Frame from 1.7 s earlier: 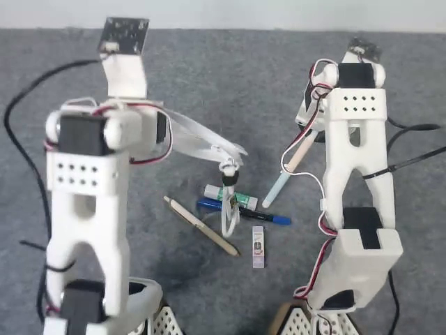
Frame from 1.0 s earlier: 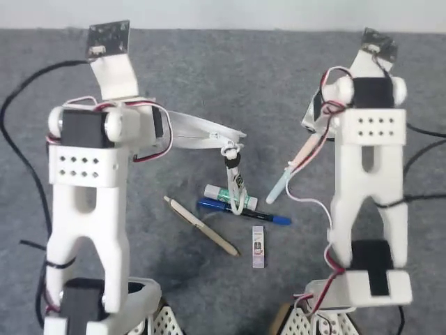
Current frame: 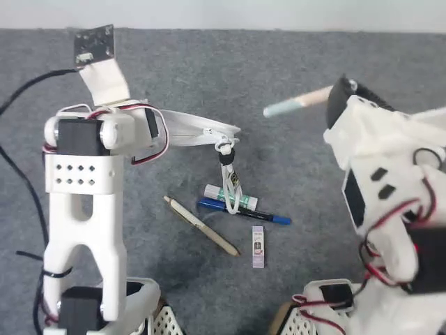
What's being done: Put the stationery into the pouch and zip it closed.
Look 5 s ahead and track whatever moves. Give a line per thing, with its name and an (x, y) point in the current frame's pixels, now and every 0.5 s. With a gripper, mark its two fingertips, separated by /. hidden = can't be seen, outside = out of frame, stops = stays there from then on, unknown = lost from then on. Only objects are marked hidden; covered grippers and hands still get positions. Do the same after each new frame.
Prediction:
translucent white zipper pouch: (177, 128) (177, 128) (177, 128) (177, 128) (177, 128) (142, 126) (117, 127) (108, 127) (101, 127) stops
peach and light blue highlighter: (317, 97) (271, 103) (226, 109) hidden hidden hidden hidden hidden hidden hidden hidden
left gripper: (132, 133)/(132, 124) (132, 133)/(132, 124) (132, 133)/(132, 124) (132, 133)/(132, 124) (132, 133)/(132, 124) (101, 132)/(100, 124) (79, 136)/(76, 127) (71, 138)/(68, 129) (65, 139)/(62, 130) stops
right gripper: (342, 76)/(353, 82) (289, 80)/(301, 83) (236, 84)/(249, 83) (210, 94)/(228, 89) (215, 113)/(237, 103) (228, 164)/(249, 153) (222, 191)/(241, 179) (217, 200)/(234, 186) (213, 206)/(228, 192) (213, 205)/(228, 191) (216, 202)/(229, 188)

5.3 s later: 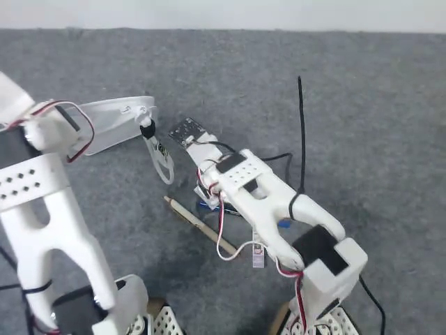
translucent white zipper pouch: (99, 127) (101, 127) (120, 124) (149, 120) (161, 119) stops
green and white glue stick: hidden (245, 196) (251, 185) (261, 165) (268, 155) (230, 174) (205, 147) (171, 123) (169, 122) (166, 132) (174, 131)
left gripper: (63, 139)/(60, 131) (65, 138)/(62, 130) (83, 134)/(80, 125) (109, 127)/(108, 118) (119, 124)/(118, 116) stops
right gripper: (218, 202)/(228, 188) (226, 193)/(234, 183) (235, 177)/(245, 169) (244, 157)/(257, 149) (252, 137)/(271, 133) (213, 167)/(236, 153) (186, 137)/(214, 123) (154, 114)/(179, 100) (154, 117)/(175, 104) (153, 134)/(170, 119) (160, 130)/(177, 114)

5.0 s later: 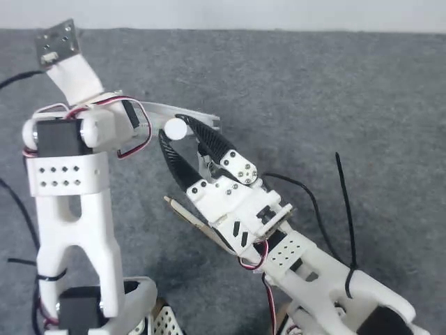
translucent white zipper pouch: (158, 120) (158, 123) (157, 124) (157, 123) (151, 121) (128, 122) (104, 125) (98, 128) (98, 128) (98, 128) (102, 126)
green and white glue stick: (174, 131) (171, 125) (166, 124) (154, 125) (144, 125) (126, 127) (98, 126) (91, 127) (91, 127) (91, 127) (95, 127)
blue and black marker: hidden hidden hidden hidden hidden (242, 218) (242, 218) hidden hidden (244, 218) (251, 219)
left gripper: (116, 125)/(115, 117) (116, 125)/(115, 117) (115, 125)/(114, 117) (116, 125)/(115, 117) (110, 127)/(109, 118) (90, 130)/(88, 122) (67, 135)/(64, 127) (60, 138)/(57, 130) (60, 138)/(57, 130) (60, 138)/(57, 130) (66, 136)/(63, 128)
right gripper: (160, 130)/(177, 114) (158, 122)/(178, 110) (155, 123)/(173, 111) (159, 132)/(179, 114) (176, 136)/(200, 116) (205, 149)/(229, 135) (215, 194)/(233, 180) (215, 208)/(230, 194) (215, 211)/(228, 198) (220, 209)/(229, 199) (230, 204)/(238, 197)

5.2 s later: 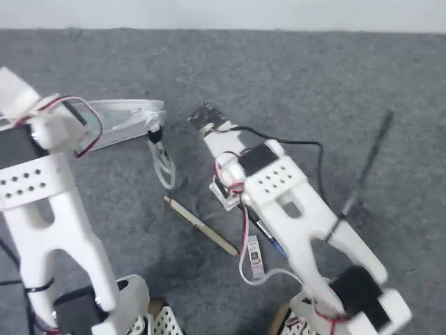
translucent white zipper pouch: (105, 124) (146, 121) (162, 123) stops
green and white glue stick: (98, 128) (138, 128) (153, 130) (159, 132) (159, 133) (159, 133) (157, 132) (151, 133) stops
blue and black marker: (256, 220) (253, 191) (253, 172) (246, 165) (232, 149) (208, 127) (193, 113) (182, 119) (174, 126) (166, 133) (161, 135)
left gripper: (70, 135)/(67, 126) (107, 128)/(105, 119) (121, 128)/(120, 120) stops
right gripper: (235, 202)/(243, 195) (236, 165)/(246, 158) (240, 137)/(253, 134) (236, 131)/(252, 127) (228, 125)/(251, 119) (208, 113)/(237, 105) (195, 89)/(218, 84) (191, 96)/(211, 94) (195, 115)/(216, 108) (199, 133)/(221, 121) (200, 124)/(214, 115)

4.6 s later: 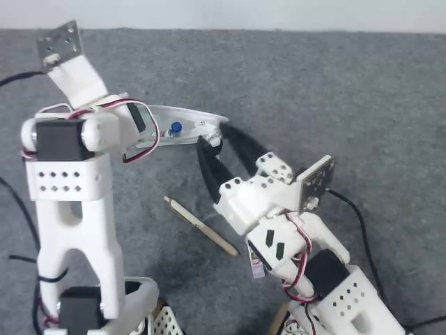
translucent white zipper pouch: (165, 126) (164, 125) (164, 125) (155, 125) (121, 122) (103, 122) (101, 123) (101, 123) (101, 123) (101, 122) (113, 121)
green and white glue stick: (152, 134) (150, 133) (149, 133) (140, 133) hidden hidden hidden hidden hidden hidden hidden
blue and black marker: (164, 135) (160, 135) (157, 135) (151, 135) hidden hidden hidden hidden hidden hidden hidden
lilac pencil lead case: (255, 257) (255, 257) (255, 257) (255, 257) (255, 257) (255, 257) (255, 257) (255, 257) (259, 255) (263, 248) (261, 229)
left gripper: (123, 129)/(122, 121) (124, 129)/(123, 121) (124, 129)/(123, 121) (115, 130)/(113, 121) (85, 132)/(82, 125) (68, 137)/(64, 129) (66, 137)/(62, 130) (66, 137)/(62, 130) (66, 137)/(62, 130) (66, 137)/(62, 130) (78, 135)/(74, 127)
right gripper: (200, 137)/(222, 124) (200, 121)/(212, 113) (206, 112)/(210, 109) (223, 126)/(226, 123) (221, 138)/(225, 134) (228, 185)/(237, 178) (236, 226)/(252, 217) (242, 242)/(259, 235) (248, 246)/(263, 240) (252, 238)/(264, 233) (251, 216)/(263, 211)

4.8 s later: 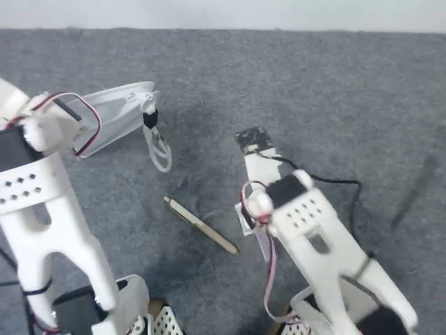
translucent white zipper pouch: (101, 121) (132, 119) (163, 117) (169, 117) (169, 117) (163, 116) (163, 120) stops
lilac pencil lead case: (263, 240) (259, 213) (254, 186) (229, 147) (189, 122) (178, 125) (192, 124) (195, 118) stops
left gripper: (66, 137)/(62, 129) (95, 131)/(92, 123) (124, 126)/(122, 118) (130, 125)/(128, 117) (130, 125)/(128, 117) (125, 125)/(122, 117) (126, 127)/(123, 119) stops
right gripper: (252, 228)/(263, 223) (250, 198)/(263, 193) (248, 169)/(262, 164) (226, 134)/(243, 123) (186, 108)/(200, 98) (173, 117)/(186, 109) (179, 116)/(191, 106) (180, 110)/(194, 99) stops

